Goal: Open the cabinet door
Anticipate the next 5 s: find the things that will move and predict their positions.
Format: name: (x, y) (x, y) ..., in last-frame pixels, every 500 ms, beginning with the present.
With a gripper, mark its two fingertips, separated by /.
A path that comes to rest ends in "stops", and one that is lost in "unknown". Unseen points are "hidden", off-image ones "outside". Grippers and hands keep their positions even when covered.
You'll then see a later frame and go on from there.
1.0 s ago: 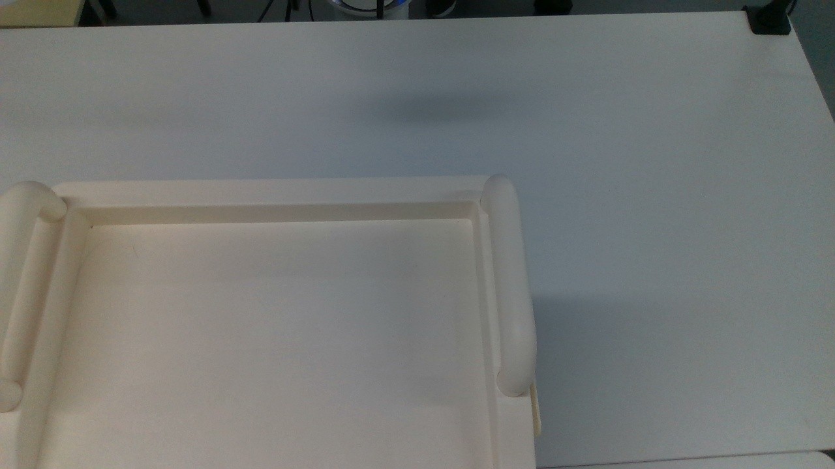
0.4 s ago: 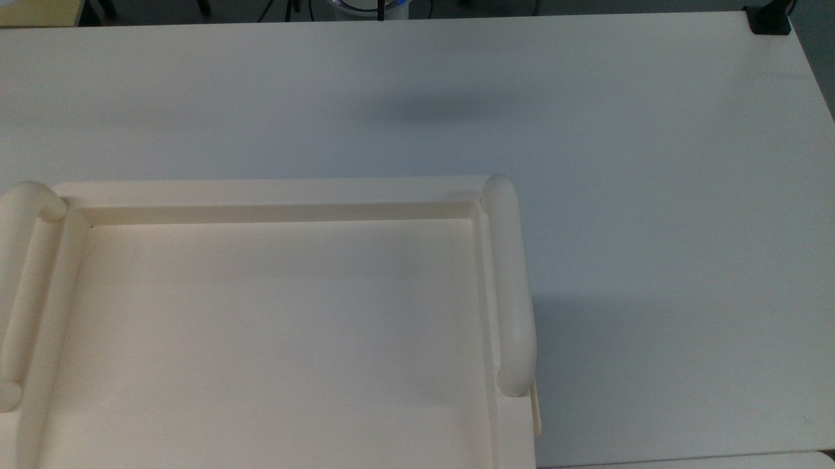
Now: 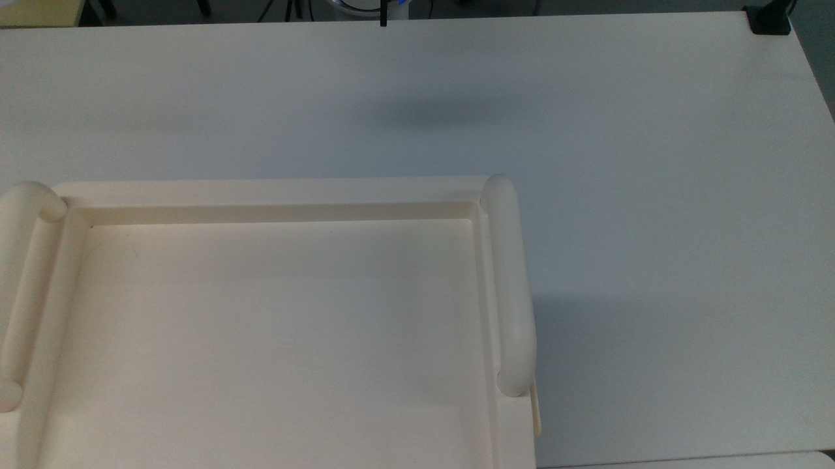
cream cabinet door: hidden hidden hidden hidden hidden hidden hidden hidden (292, 173) (269, 152) (252, 142)
gripper: (307, 16)/(383, 23) (330, 73)/(409, 78) (369, 133)/(458, 136) (365, 183)/(458, 187) (370, 220)/(463, 223) (398, 235)/(459, 237) (420, 236)/(437, 236) (399, 181)/(422, 183) (334, 78)/(409, 90) (322, 6)/(413, 14) (344, 54)/(435, 57)

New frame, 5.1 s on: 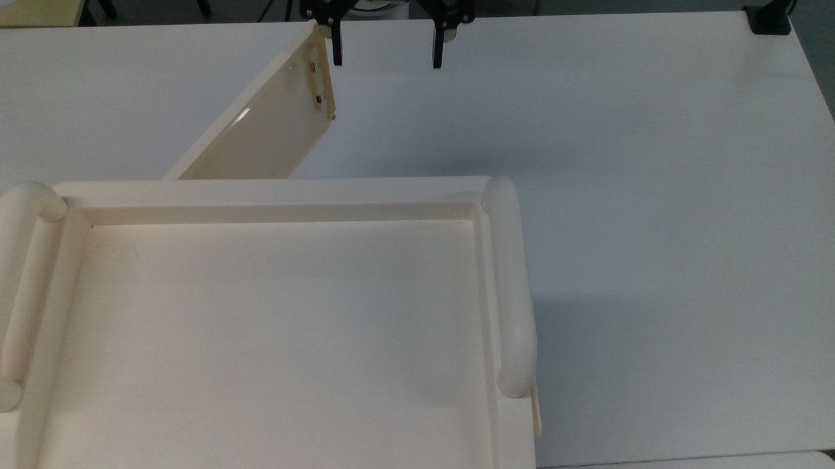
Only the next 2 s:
cream cabinet door: (249, 141) (193, 127) (136, 131) (160, 125) (170, 124)
gripper: (343, 64)/(433, 66) (271, 71)/(356, 80) (289, 72)/(367, 78) (307, 59)/(381, 63) (300, 41)/(374, 47)

